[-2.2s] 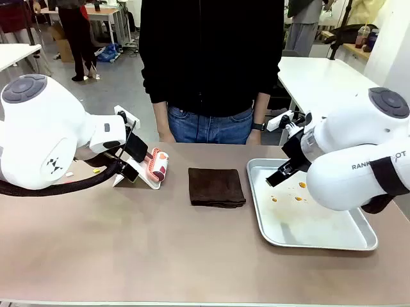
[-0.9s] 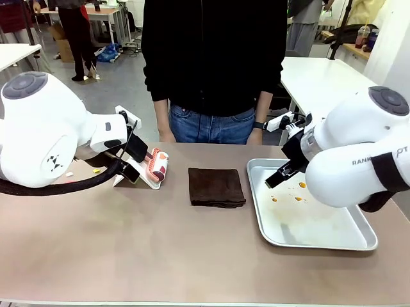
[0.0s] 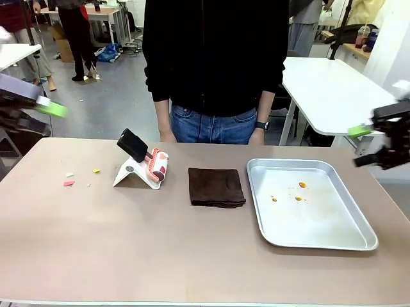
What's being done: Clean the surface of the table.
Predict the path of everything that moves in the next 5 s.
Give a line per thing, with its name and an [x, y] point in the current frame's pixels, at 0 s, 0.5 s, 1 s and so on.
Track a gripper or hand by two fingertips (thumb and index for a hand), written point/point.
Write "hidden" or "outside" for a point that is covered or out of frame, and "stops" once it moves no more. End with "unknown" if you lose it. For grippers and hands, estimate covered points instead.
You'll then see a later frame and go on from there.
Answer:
robot's left gripper: [62, 116]/[49, 131] outside outside outside outside outside [80, 101]/[57, 119] [106, 123]/[84, 139] [107, 124]/[85, 139] [109, 121]/[87, 137] [119, 122]/[99, 137]
robot's right gripper: [355, 164]/[349, 135] outside outside outside outside [394, 136]/[385, 107] [286, 148]/[260, 132] [251, 185]/[223, 181] [251, 187]/[223, 183] [250, 183]/[223, 179] [232, 182]/[206, 178]

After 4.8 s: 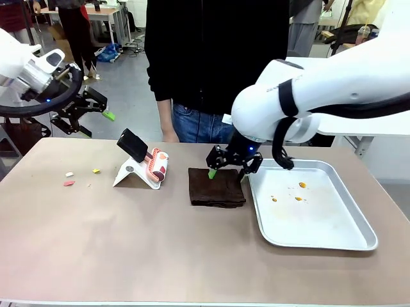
pink lint roller with black handle: [145, 155] [145, 155] [145, 155] [145, 155] [145, 155] [145, 155] [145, 155] [145, 155] [146, 151] [144, 135] [119, 124]
dark brown cloth: [216, 187] [216, 187] [216, 187] [216, 187] [216, 187] [216, 187] [218, 187] [219, 186] [220, 185] [227, 175] [251, 159]
robot's left gripper: [114, 121]/[93, 136] [129, 124]/[111, 139] [143, 130]/[126, 144] [143, 133]/[125, 147] [144, 134]/[126, 147] [142, 140]/[132, 147] [139, 142]/[132, 147] [138, 143]/[133, 147] [138, 140]/[134, 144] [139, 122]/[135, 126] [106, 111]/[104, 116]
robot's right gripper: [237, 181]/[211, 176] [234, 184]/[208, 179] [235, 185]/[209, 181] [240, 182]/[214, 180] [242, 185]/[216, 184] [239, 186]/[219, 184] [233, 184]/[222, 183] [228, 183]/[224, 183] [228, 182]/[224, 181] [225, 161]/[222, 159] [250, 141]/[249, 137]

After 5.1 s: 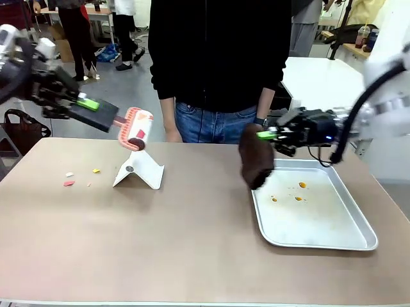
pink lint roller with black handle: [114, 122] [23, 135] [4, 132] [2, 125] stops
dark brown cloth: [256, 156] [335, 148] [360, 152] [371, 160] [371, 160] [371, 160] [371, 160] [371, 160] [340, 166] [330, 171] [327, 179]
hand on the right: [247, 145]/[250, 153] [245, 145]/[249, 153] [246, 145]/[250, 154] [247, 145]/[251, 154] [247, 146]/[251, 155] [247, 122]/[247, 130] [263, 130]/[284, 147] [261, 129]/[281, 146] [259, 129]/[279, 146] [258, 130]/[277, 146] [257, 130]/[276, 147]
robot's left gripper: [91, 108]/[89, 114] outside outside stops
robot's right gripper: [265, 142]/[265, 138] [345, 131]/[348, 126] [379, 146]/[382, 142] [378, 147]/[381, 143] [378, 147]/[381, 143] [378, 147]/[381, 143] [378, 147]/[381, 143] [378, 148]/[380, 143] [346, 153]/[347, 150] [330, 160]/[328, 158] [330, 169]/[327, 166]

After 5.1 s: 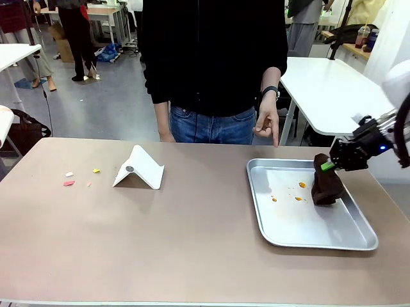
dark brown cloth: [327, 180] [311, 187] [297, 192] [287, 196] [293, 193] [299, 191] [306, 188] [313, 185] [321, 182] [324, 166] [339, 145]
hand on the left: [176, 147]/[170, 156] [173, 147]/[167, 156] [169, 148]/[163, 156] [166, 148]/[160, 157] [167, 147]/[162, 156] [168, 147]/[163, 156] [171, 147]/[166, 156] [176, 147]/[171, 156] [180, 147]/[175, 156] stops
hand on the right: [256, 130]/[275, 147] [253, 133]/[270, 148] [250, 141]/[261, 152] [247, 148]/[253, 155] [244, 147]/[250, 156] [241, 147]/[246, 156] [242, 147]/[246, 156] [245, 147]/[249, 156] [247, 148]/[251, 157] stops
robot's right gripper: [326, 171]/[323, 169] [301, 184]/[298, 182] [289, 188]/[286, 186] [273, 198]/[270, 196] [278, 201]/[275, 200] [290, 192]/[287, 190] [301, 185]/[298, 183] [318, 183]/[315, 180] [319, 179]/[316, 177] [314, 162]/[313, 158] [345, 129]/[346, 125]

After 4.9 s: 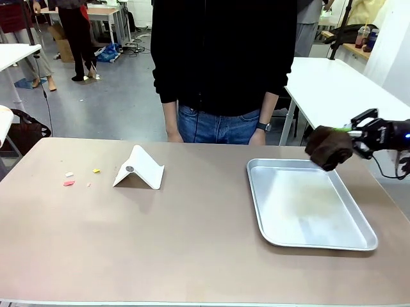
pink lint roller with black handle: [2, 125] [2, 125] [2, 125] [2, 125] [2, 125] [2, 125] [3, 136] [6, 164] [11, 174] [19, 179] [32, 177]
dark brown cloth: [329, 147] [379, 135] [382, 138] stops
robot's left gripper: outside outside outside outside outside outside outside outside outside outside [15, 168]/[11, 173]
robot's right gripper: [335, 134]/[336, 130] [384, 122]/[385, 117] [387, 125]/[389, 120] stops

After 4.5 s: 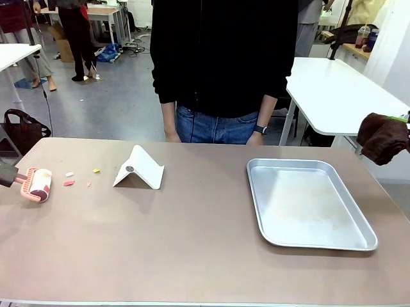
pink lint roller with black handle: [19, 179] [32, 177] [46, 176] [60, 174] [70, 172] [67, 160] [44, 143] [18, 146] [10, 150] [3, 155] [6, 153]
red paper scrap: [69, 183] hidden hidden hidden [95, 169] [95, 156] [75, 136] [43, 135] [24, 139] [6, 143] [17, 143]
robot's left gripper: outside [15, 168]/[11, 173] [31, 168]/[27, 173] [45, 166]/[41, 171] [59, 164]/[55, 169] [57, 157]/[54, 162] [25, 130]/[24, 136] outside outside outside outside

